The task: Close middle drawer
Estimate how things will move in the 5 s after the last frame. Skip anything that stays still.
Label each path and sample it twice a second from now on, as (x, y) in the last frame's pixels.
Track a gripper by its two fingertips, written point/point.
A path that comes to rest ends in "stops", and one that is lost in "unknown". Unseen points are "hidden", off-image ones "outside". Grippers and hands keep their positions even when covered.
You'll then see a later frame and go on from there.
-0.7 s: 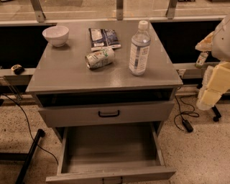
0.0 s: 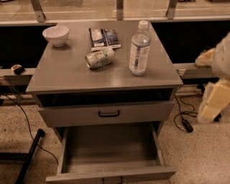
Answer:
robot gripper: (196, 63)/(202, 120) (196, 82)/(205, 141) (195, 102)/(209, 161) (183, 126)/(198, 172) (171, 149)/(188, 183) (164, 152)/(180, 183) (150, 162)/(163, 183) (139, 173)/(149, 183) (134, 183)/(138, 183) (135, 183)/(137, 183) (134, 183)/(136, 183)

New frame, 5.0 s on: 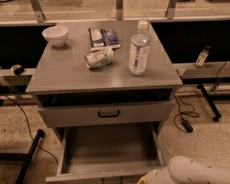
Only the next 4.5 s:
gray drawer with black handle: (111, 155) (111, 155) (110, 152) (110, 149) (110, 145) (109, 141) (109, 135) (109, 130) (109, 126) (109, 124)
robot gripper: (134, 183)/(136, 183) (134, 182)/(135, 183) (134, 178)/(135, 181) (134, 174)/(135, 176) (132, 167)/(133, 170) (129, 161)/(130, 163) (127, 155)/(127, 158) (125, 149)/(125, 152) (123, 144)/(123, 146) (122, 141)/(122, 143)

